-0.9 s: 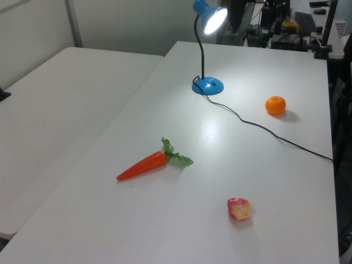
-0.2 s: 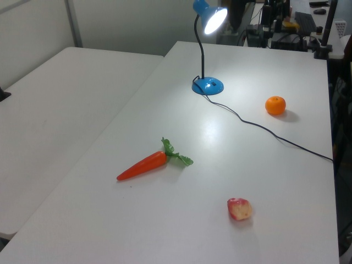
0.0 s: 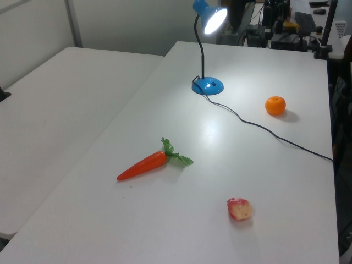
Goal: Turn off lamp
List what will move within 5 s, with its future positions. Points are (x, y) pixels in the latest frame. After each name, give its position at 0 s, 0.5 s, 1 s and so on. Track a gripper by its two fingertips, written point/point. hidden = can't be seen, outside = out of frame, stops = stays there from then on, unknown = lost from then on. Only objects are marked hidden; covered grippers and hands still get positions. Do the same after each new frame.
gripper: (278, 34)/(268, 39) (276, 39)/(273, 41) (265, 46)/(263, 47) (244, 59)/(244, 59) (230, 67)/(230, 67) (222, 73)/(221, 74) (215, 76)/(215, 76) (212, 81)/(211, 81) (212, 84)/(212, 84) stops

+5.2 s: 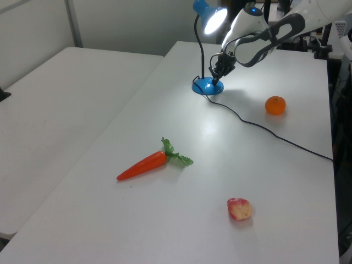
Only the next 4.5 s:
gripper: (214, 83)/(214, 83) (215, 83)/(214, 83) (215, 84)/(215, 84) (216, 85)/(216, 85) (216, 86)/(216, 86) (225, 93)/(225, 93) (237, 78)/(236, 78) (259, 53)/(251, 58) (271, 47)/(260, 53) (266, 45)/(256, 52)

